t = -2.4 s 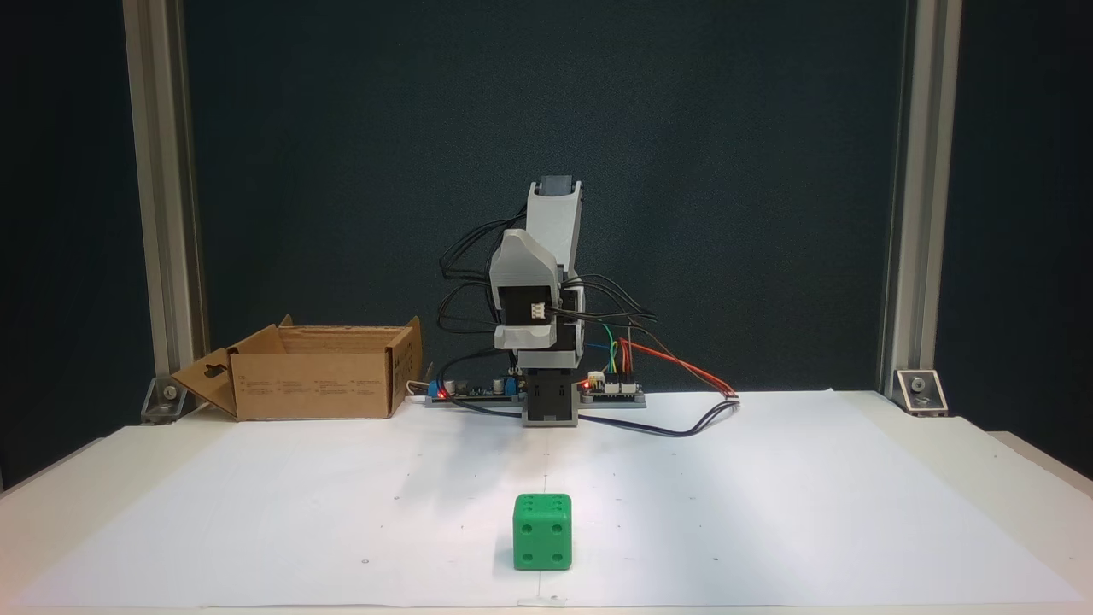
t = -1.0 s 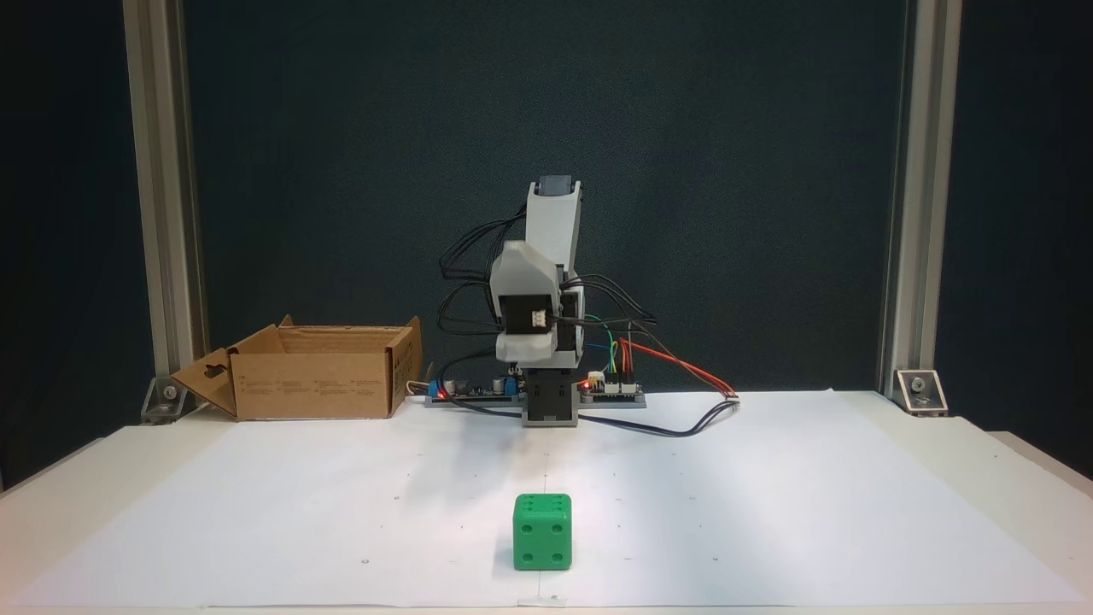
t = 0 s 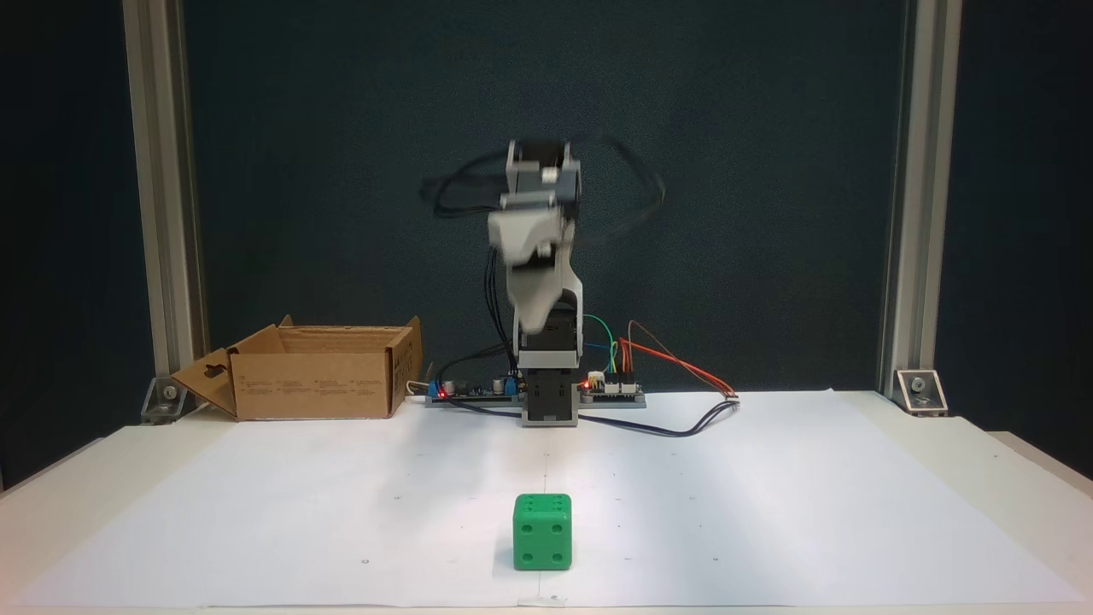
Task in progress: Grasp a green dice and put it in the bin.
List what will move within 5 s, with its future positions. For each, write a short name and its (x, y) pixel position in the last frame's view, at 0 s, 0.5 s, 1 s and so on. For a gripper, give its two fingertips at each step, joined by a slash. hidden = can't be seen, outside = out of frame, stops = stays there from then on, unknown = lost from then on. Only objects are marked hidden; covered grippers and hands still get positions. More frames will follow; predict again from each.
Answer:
gripper: (519, 204)/(527, 275) (509, 238)/(522, 297) (498, 332)/(516, 367) (504, 394)/(521, 414) (539, 431)/(550, 443) (539, 479)/(550, 483) (539, 505)/(550, 505) (537, 541)/(548, 531) (537, 577)/(548, 561) (538, 598)/(549, 578) (533, 604)/(545, 586)

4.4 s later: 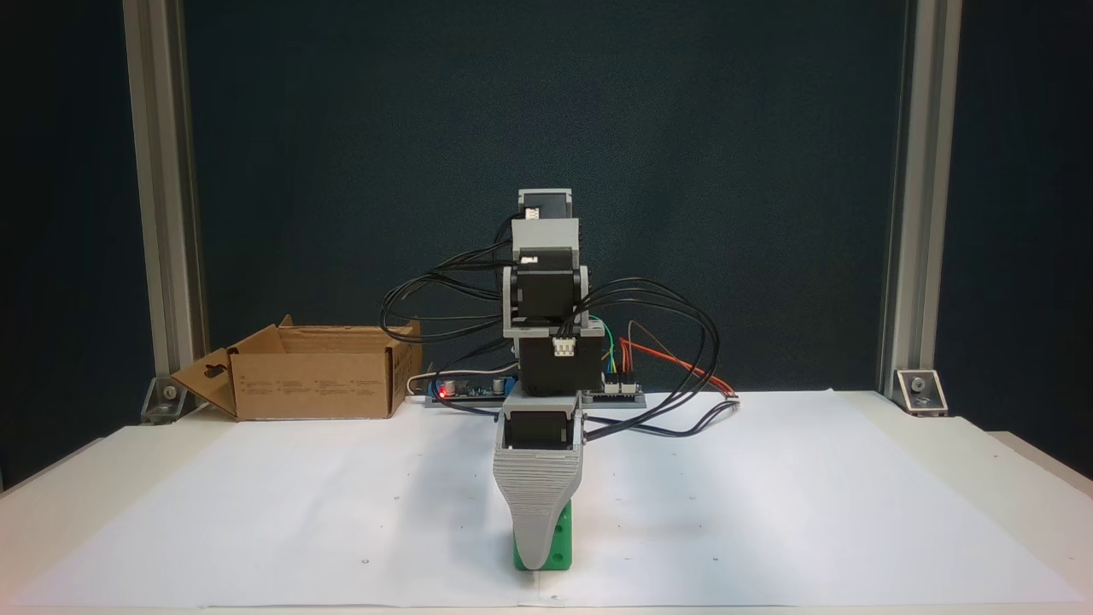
green dice: (541, 531) (542, 529) (543, 527) (504, 435) (439, 283) (365, 226) (336, 272) hidden hidden hidden hidden
gripper: (537, 598)/(548, 578) (533, 603)/(545, 584) (538, 604)/(545, 593) (537, 567)/(543, 555) (451, 220)/(467, 249) (255, 177)/(278, 202) (268, 258)/(292, 271) (264, 323)/(288, 332) (248, 321)/(290, 338) (195, 174)/(242, 225) (436, 88)/(449, 170)

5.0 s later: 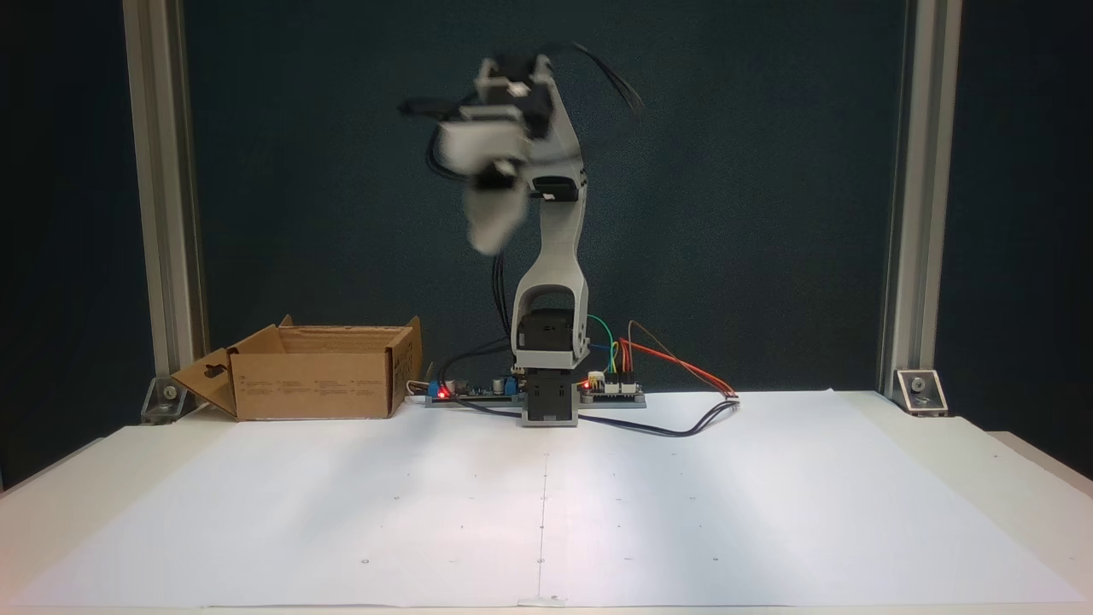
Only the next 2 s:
gripper: (436, 88)/(449, 170) (523, 206)/(522, 283) (534, 229)/(530, 310) (537, 186)/(530, 262) (544, 163)/(536, 222)

